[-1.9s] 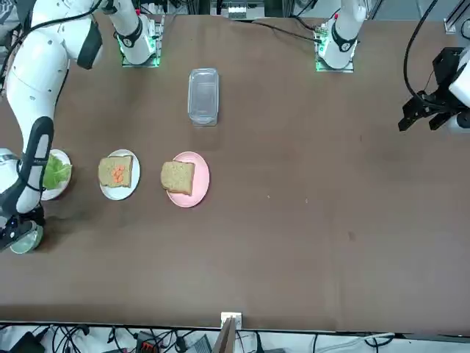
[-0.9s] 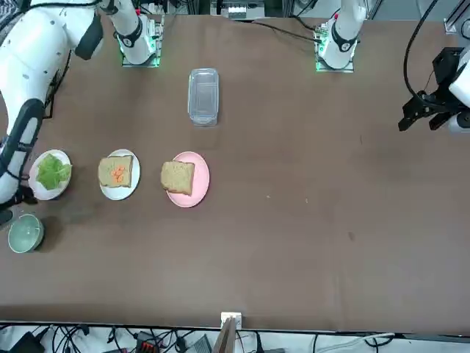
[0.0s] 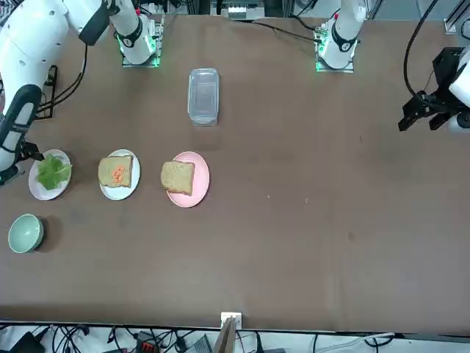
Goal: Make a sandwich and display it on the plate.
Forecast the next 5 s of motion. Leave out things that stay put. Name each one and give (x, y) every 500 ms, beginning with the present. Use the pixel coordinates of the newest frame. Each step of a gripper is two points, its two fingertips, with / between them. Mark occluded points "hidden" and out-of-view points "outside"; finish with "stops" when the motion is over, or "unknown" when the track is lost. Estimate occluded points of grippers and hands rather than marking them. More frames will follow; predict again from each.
green lettuce leaf: (53, 171) (53, 171) (53, 171) (53, 172) (54, 172) (54, 173) (47, 175) (34, 177) (57, 180) (80, 185) (96, 186)
left gripper: (43, 159)/(29, 168) (48, 158)/(34, 168) (57, 160)/(43, 171) (58, 162)/(44, 172) (57, 165)/(47, 172) (55, 169)/(51, 172) (47, 170)/(43, 172) (30, 170)/(26, 173) (52, 170)/(50, 173) (76, 173)/(74, 176) (92, 174)/(90, 177)

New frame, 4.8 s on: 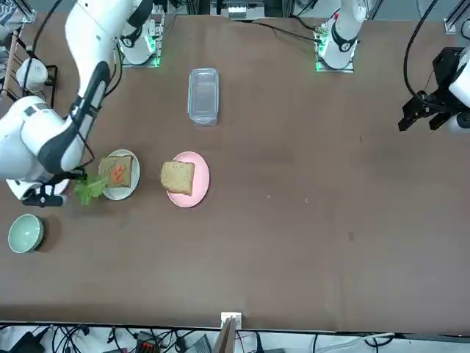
green lettuce leaf: (90, 188) (101, 184) (112, 181) (113, 175) (117, 174) stops
left gripper: (87, 175)/(84, 178) (98, 173)/(95, 176) (109, 171)/(107, 174) (110, 168)/(108, 171) (115, 166)/(112, 169) (117, 164)/(111, 171) (120, 163)/(109, 172) (114, 165)/(104, 175) (126, 171)/(117, 180) (142, 177)/(138, 182) (146, 182)/(144, 186)

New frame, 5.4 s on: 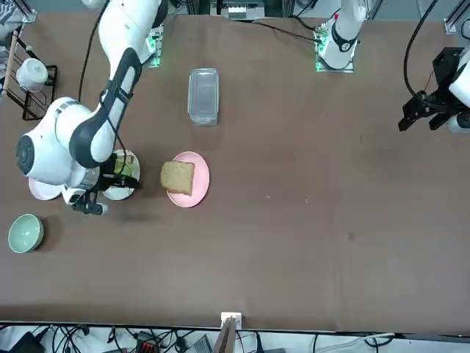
left gripper: (142, 183)/(140, 188) (152, 187)/(148, 192) (163, 191)/(157, 196) (167, 188)/(161, 193) (170, 185)/(164, 191) (170, 180)/(165, 186) (170, 179)/(165, 185) (172, 180)/(167, 185) (173, 179)/(168, 184) (173, 178)/(170, 182) (173, 177)/(170, 181)

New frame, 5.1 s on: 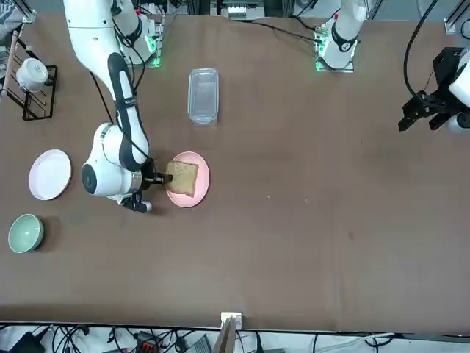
plain bread slice: (181, 178) (180, 179) (178, 181) (173, 182) (162, 179) (147, 171) (130, 167) (113, 163) stops
left gripper: (173, 177)/(170, 180) (170, 178)/(169, 180) (168, 178)/(167, 180) (164, 178)/(163, 180) (152, 174)/(150, 177) (135, 167)/(134, 170) (118, 164)/(116, 167) (100, 160)/(98, 163) stops

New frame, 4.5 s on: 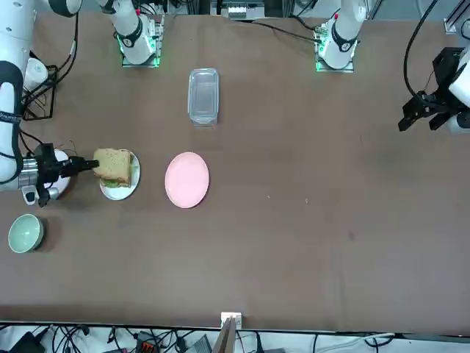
left gripper: (99, 163)/(98, 166) (99, 162)/(98, 165) (100, 161)/(98, 165) (102, 161)/(98, 168) (98, 162)/(93, 172) (90, 165)/(83, 175) (62, 170)/(50, 182) (42, 165)/(22, 177) (43, 152)/(19, 161) (50, 138)/(22, 142) (56, 126)/(25, 129)

